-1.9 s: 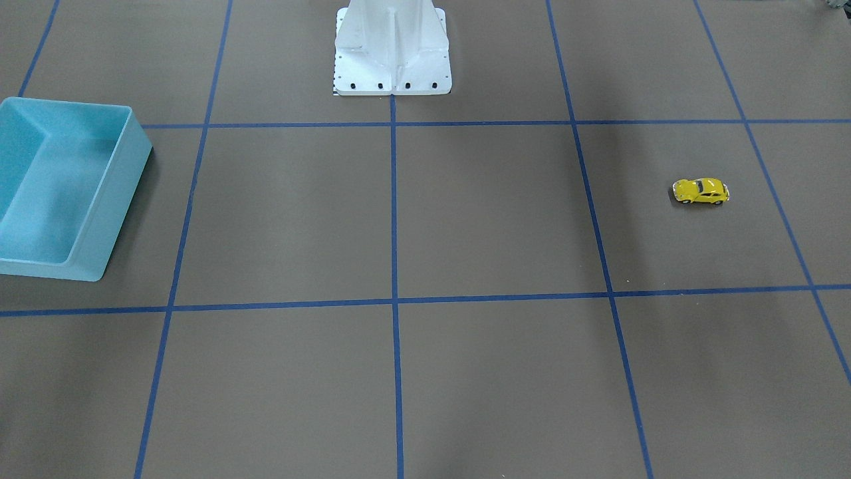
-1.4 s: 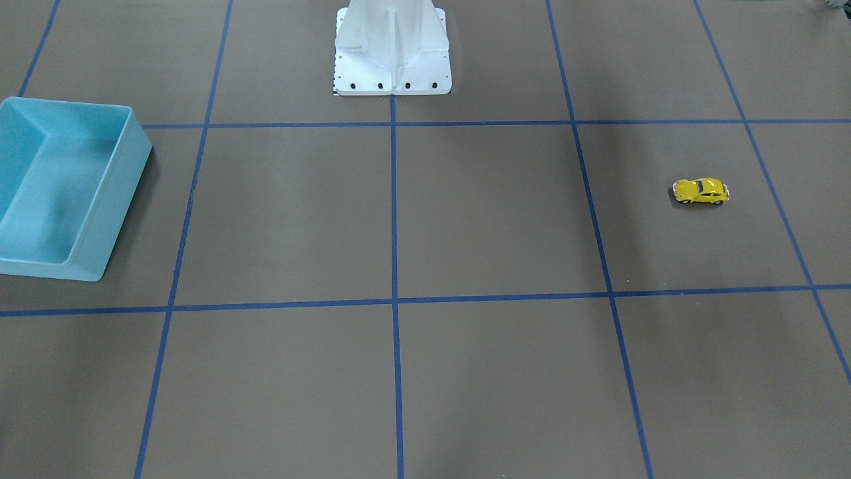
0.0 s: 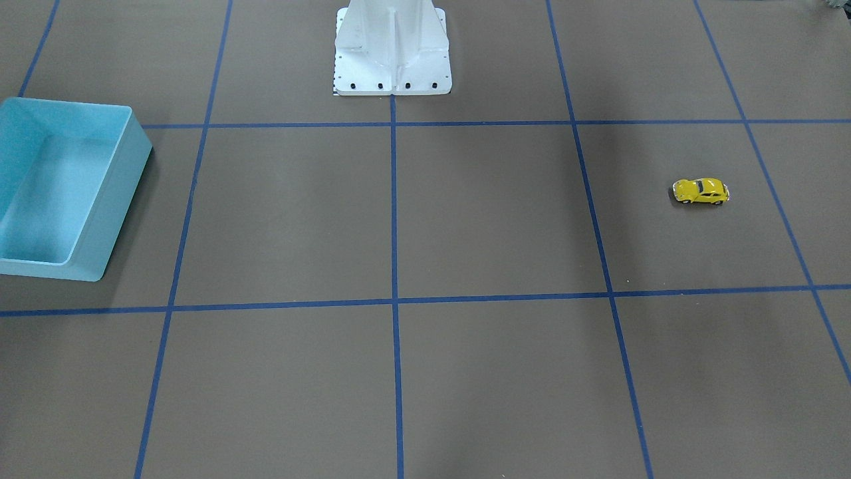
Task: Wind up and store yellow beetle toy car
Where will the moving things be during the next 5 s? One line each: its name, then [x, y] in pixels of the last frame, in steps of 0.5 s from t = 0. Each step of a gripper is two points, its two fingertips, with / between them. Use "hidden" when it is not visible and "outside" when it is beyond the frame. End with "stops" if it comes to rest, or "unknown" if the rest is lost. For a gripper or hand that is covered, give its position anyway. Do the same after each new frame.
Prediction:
robot's left gripper: outside outside outside outside/[811, 127] [777, 179]/[741, 141] [755, 190]/[726, 152] [745, 193]/[720, 157] [727, 195]/[708, 160] [696, 191]/[684, 156] stops

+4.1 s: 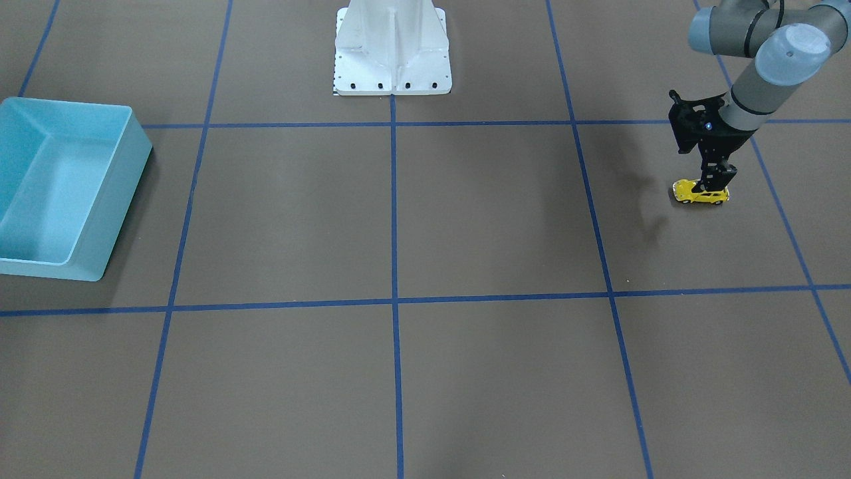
robot's left gripper: [694, 191]/[682, 156] [692, 194]/[681, 158] [692, 197]/[681, 161] [692, 199]/[681, 163] [692, 203]/[680, 168] [693, 205]/[681, 170] [691, 207]/[680, 172] [689, 207]/[679, 176] [688, 205]/[680, 181] [688, 203]/[682, 183] [695, 204]/[687, 184]

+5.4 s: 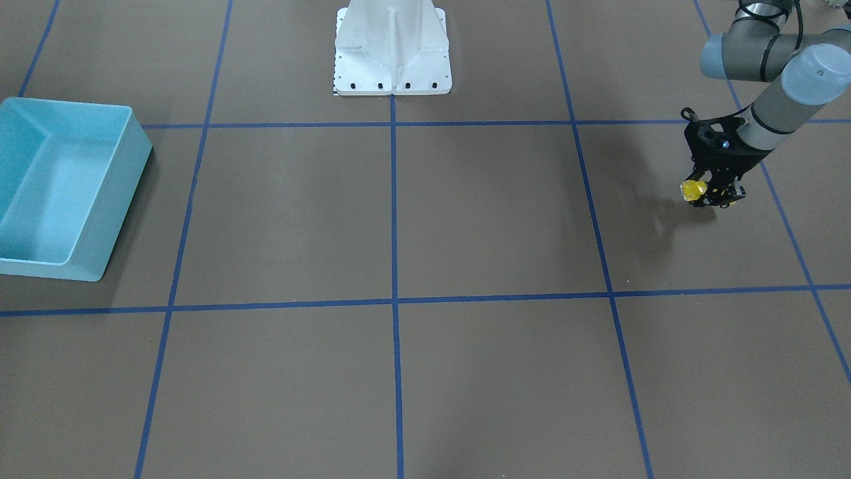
yellow beetle toy car: [709, 190] [708, 192] [706, 194] [708, 195] [710, 196] [714, 197] [718, 197] [724, 198] [730, 198] [735, 198] [737, 196]
robot's left gripper: [694, 207]/[687, 187] [690, 209]/[683, 190] [691, 210]/[684, 190] [693, 209]/[686, 190] [697, 210]/[689, 191] [700, 211]/[693, 192] [706, 212]/[699, 192] [711, 212]/[703, 192] [716, 213]/[708, 194] [720, 211]/[712, 192] [723, 210]/[715, 191]

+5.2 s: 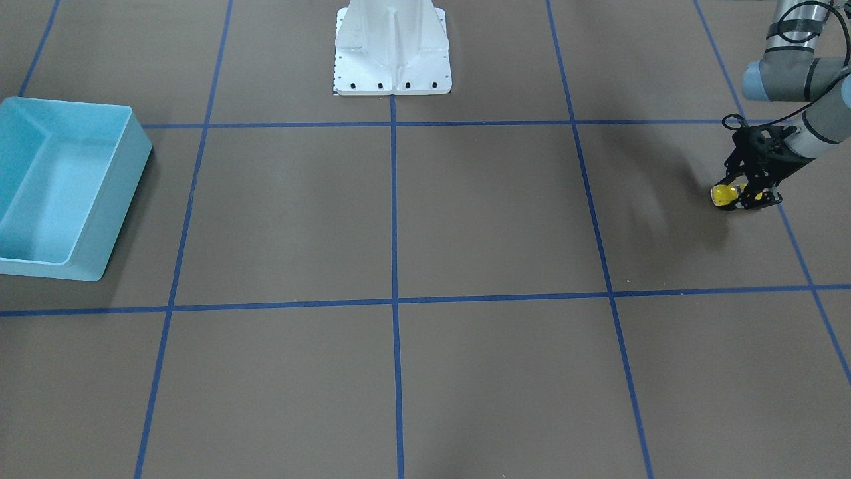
yellow beetle toy car: [738, 196] [743, 194] [659, 193] [566, 192] [481, 192] [399, 193] [384, 193] stops
robot's left gripper: [725, 209]/[717, 190] [728, 209]/[719, 190] [738, 213]/[721, 179] [738, 213]/[722, 179] [739, 214]/[722, 180] [736, 215]/[714, 180] [730, 215]/[702, 180] [739, 214]/[700, 182] [765, 199]/[718, 176] [804, 188]/[752, 174] [845, 190]/[793, 180]

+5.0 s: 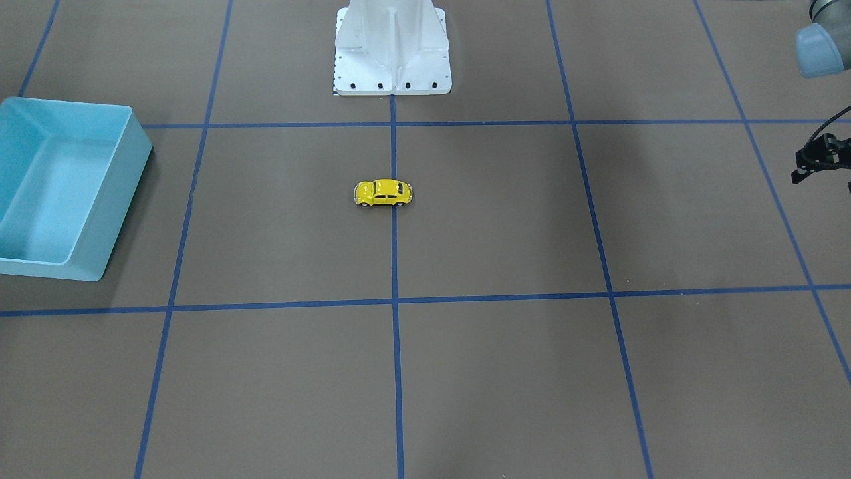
robot's left gripper: [848, 190]/[795, 180] outside/[821, 179] outside/[842, 172] outside/[843, 171] outside/[843, 172] outside/[850, 170] outside stops
robot's right gripper: outside outside outside [116, 195]/[64, 232] [247, 153]/[213, 194] [310, 116]/[288, 156] [346, 96]/[333, 135] [376, 108]/[372, 144] [388, 128]/[386, 161] [394, 147]/[395, 180] [389, 158]/[390, 191]

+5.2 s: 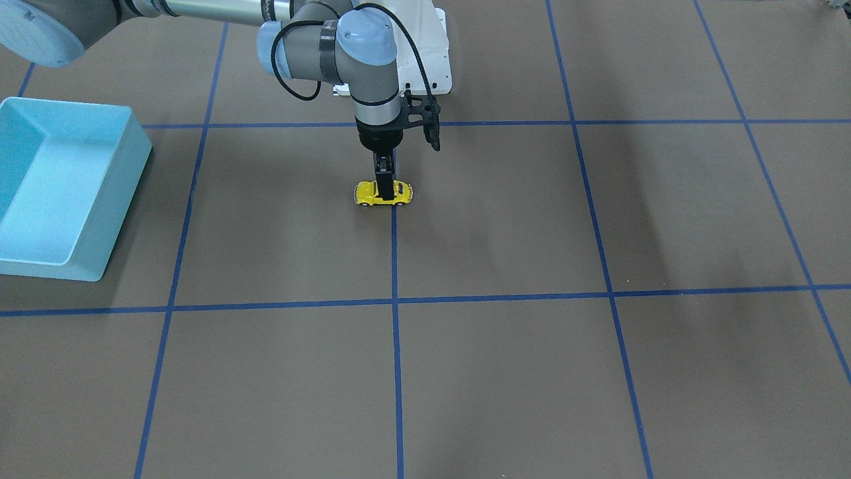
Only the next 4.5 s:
yellow beetle toy car: [384, 193] [384, 193] [382, 192] [361, 182] [340, 171] [262, 161] [151, 152] [61, 147] [56, 166] [51, 184]
robot's right gripper: [387, 160]/[388, 194] [385, 164]/[386, 198] [387, 167]/[388, 201] [387, 175]/[387, 192] [367, 158]/[366, 177] [274, 155]/[269, 176] [134, 130]/[126, 151] [64, 141]/[57, 162] [53, 172]/[47, 192] [59, 168]/[52, 191]

